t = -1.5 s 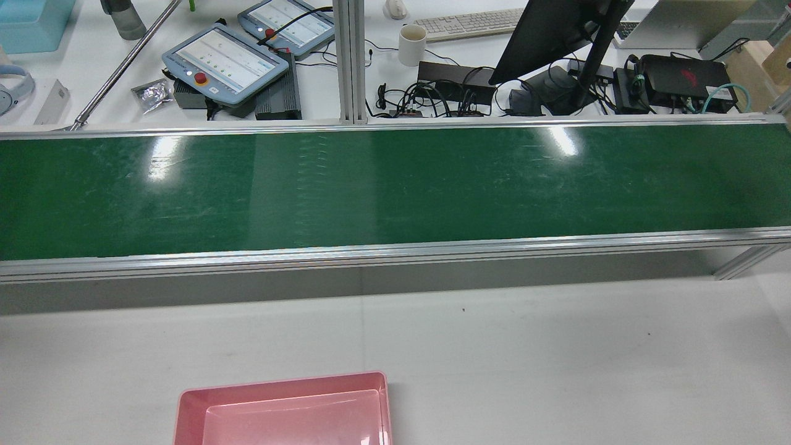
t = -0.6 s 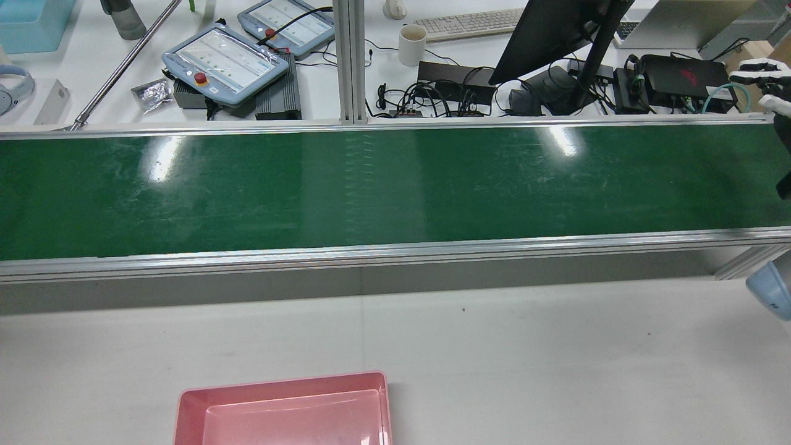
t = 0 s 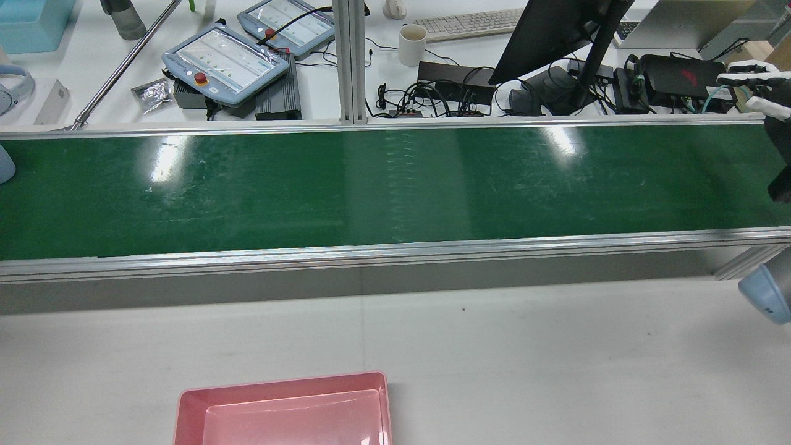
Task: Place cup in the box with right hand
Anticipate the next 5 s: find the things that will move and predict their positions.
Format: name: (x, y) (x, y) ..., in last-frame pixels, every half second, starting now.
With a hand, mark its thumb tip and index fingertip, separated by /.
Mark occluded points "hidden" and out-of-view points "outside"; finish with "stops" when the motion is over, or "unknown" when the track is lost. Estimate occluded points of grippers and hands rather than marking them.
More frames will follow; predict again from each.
light blue plastic cup: (0, 151) (28, 149) (57, 147) (106, 145) (141, 145) (175, 143) (228, 142) (265, 140) (297, 139) (339, 139) (380, 137)
white and black robot hand: (748, 103)/(718, 78) (703, 112)/(677, 87) (660, 121)/(638, 95) (632, 125)/(616, 96) (623, 122)/(608, 95) (623, 124)/(609, 87) (622, 124)/(607, 91) (619, 128)/(609, 96) (618, 131)/(608, 98) (615, 131)/(606, 99) (608, 130)/(600, 97)
human hand on the right: outside outside outside outside (504, 0)/(512, 5) (501, 7)/(509, 22) stops

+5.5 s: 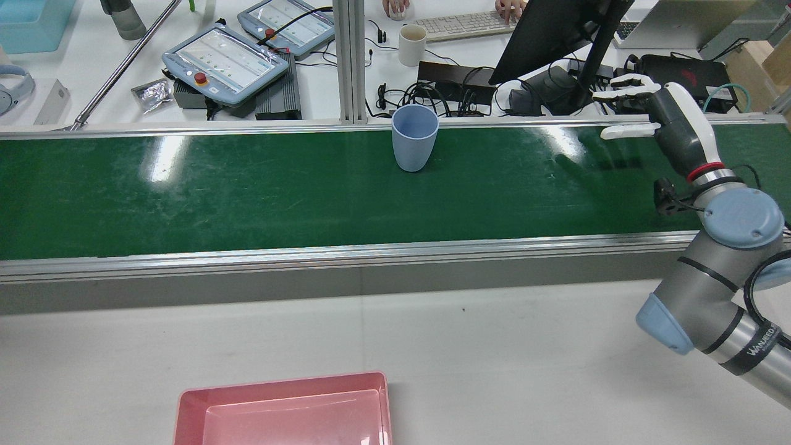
light blue plastic cup: (414, 137) (460, 136) (484, 135) (524, 135) (556, 134) (588, 133) (624, 125) (648, 112) (588, 148) (493, 204) (406, 282)
white and black robot hand: (602, 135)/(593, 96) (588, 142)/(579, 106) (581, 151)/(572, 115) (583, 153)/(574, 115) (587, 152)/(576, 114) (590, 151)/(579, 114) (609, 136)/(608, 100) (629, 123)/(636, 84) (572, 170)/(569, 121) (482, 243)/(462, 180) (399, 334)/(369, 257)
human hand on the right: (497, 9)/(507, 22) (493, 0)/(500, 5) (492, 0)/(499, 5) (491, 0)/(498, 5) (487, 0)/(494, 6) stops

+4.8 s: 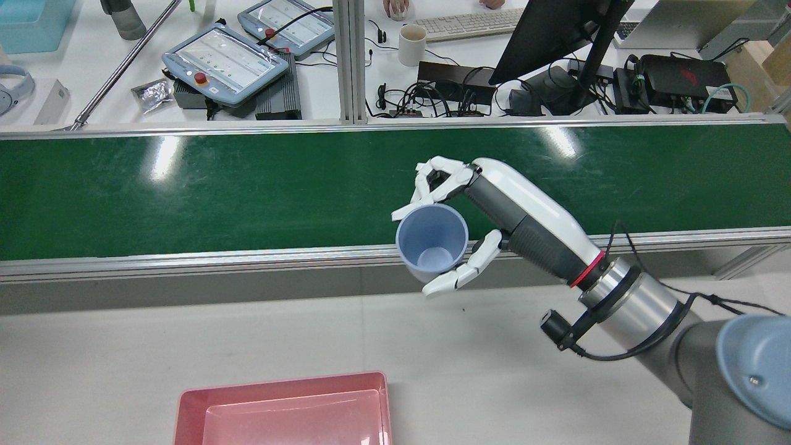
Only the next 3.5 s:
light blue plastic cup: (431, 241) (361, 351) (332, 377) hidden hidden hidden hidden hidden
white and black robot hand: (424, 290)/(393, 218) (355, 407)/(328, 323) (323, 430)/(304, 347) (338, 420)/(310, 332) (353, 409)/(316, 316) (450, 272)/(421, 231) (571, 141)/(543, 127) (776, 50)/(743, 36)
human hand on the left: (409, 6)/(402, 14) (409, 6)/(402, 14) (409, 6)/(402, 14) (409, 7)/(400, 13) (409, 9)/(399, 12) (394, 12)/(381, 27) (391, 30)/(380, 41) (391, 30)/(381, 41)

